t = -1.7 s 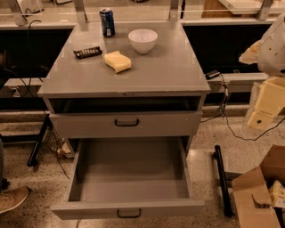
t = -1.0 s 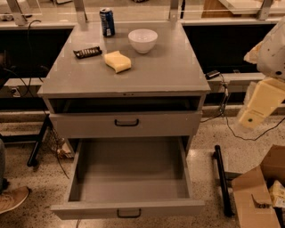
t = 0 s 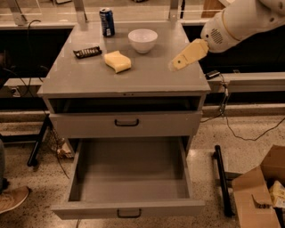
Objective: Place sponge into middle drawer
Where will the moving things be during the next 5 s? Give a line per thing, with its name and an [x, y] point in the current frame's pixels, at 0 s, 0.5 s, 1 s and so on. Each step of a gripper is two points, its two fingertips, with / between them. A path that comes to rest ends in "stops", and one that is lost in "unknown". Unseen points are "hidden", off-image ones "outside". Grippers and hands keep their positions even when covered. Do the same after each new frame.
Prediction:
robot gripper with yellow fingers: [171, 67]/[205, 36] [163, 62]/[197, 32] [146, 56]/[178, 28] [126, 54]/[156, 29] [108, 61]/[138, 37] [101, 63]/[136, 42] [96, 63]/[135, 46] [97, 65]/[134, 51] [104, 67]/[130, 55] [111, 69]/[126, 59] [119, 70]/[128, 60]

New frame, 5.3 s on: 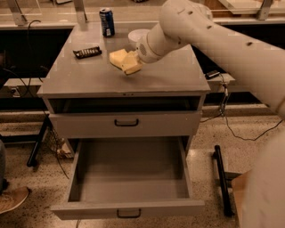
yellow sponge: [125, 61] [131, 66] [132, 78] [130, 93] [128, 108] [124, 124] [121, 139] [123, 154] [124, 158] [124, 162] [129, 169]
robot gripper with yellow fingers: [124, 71]/[132, 61] [132, 77]/[140, 66] [134, 89]/[141, 78] [132, 106]/[139, 94] [130, 122]/[137, 110] [127, 137]/[134, 125] [124, 152]/[131, 141] [126, 165]/[133, 155] [126, 169]/[132, 159] [126, 172]/[132, 162] [126, 175]/[138, 163]

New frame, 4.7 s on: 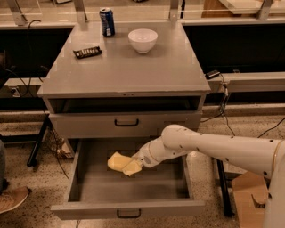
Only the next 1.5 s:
yellow sponge: [124, 163] [131, 171] [138, 179] [142, 184]
robot gripper with yellow fingers: [126, 173]/[132, 163] [126, 177]/[140, 163] [125, 180]/[148, 163] [125, 182]/[154, 163]

